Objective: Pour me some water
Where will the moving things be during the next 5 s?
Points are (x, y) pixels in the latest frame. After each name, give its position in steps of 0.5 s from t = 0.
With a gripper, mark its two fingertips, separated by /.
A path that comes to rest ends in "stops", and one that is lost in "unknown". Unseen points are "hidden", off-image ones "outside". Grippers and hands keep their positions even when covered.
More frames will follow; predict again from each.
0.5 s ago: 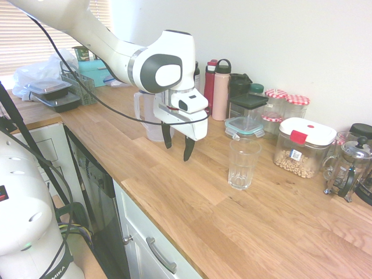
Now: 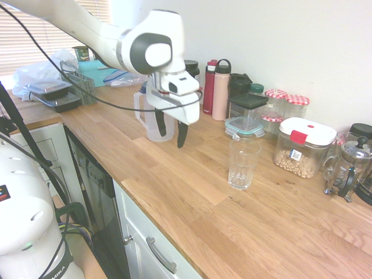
clear plastic pitcher with blue lid: (156, 110) (156, 110) (156, 110) (157, 110) (157, 109) (157, 108) (153, 92) (170, 91) (196, 129) (257, 155) (274, 148)
gripper: (181, 146)/(165, 136) (142, 107)/(127, 100) (142, 100)/(130, 95) (149, 107)/(139, 102) (149, 110)/(143, 107) (146, 109)/(144, 108) (142, 91)/(140, 91) (156, 87)/(153, 87) (187, 124)/(181, 123) (266, 148)/(259, 147) (282, 126)/(277, 126)

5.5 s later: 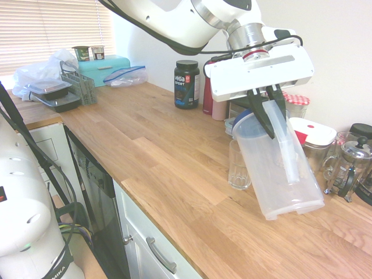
clear plastic pitcher with blue lid: (277, 162) (273, 160) (275, 166) (257, 142) (237, 154) (202, 143) (170, 115) (153, 100) (155, 103) (156, 112) (157, 113)
gripper: (281, 129)/(275, 130) (279, 133)/(273, 134) (288, 145)/(280, 145) (258, 138)/(253, 136) (243, 159)/(237, 157) (179, 138)/(175, 135) (151, 112)/(149, 110) (136, 96)/(135, 94) (140, 99)/(139, 98) (140, 109)/(139, 108) (142, 109)/(138, 105)

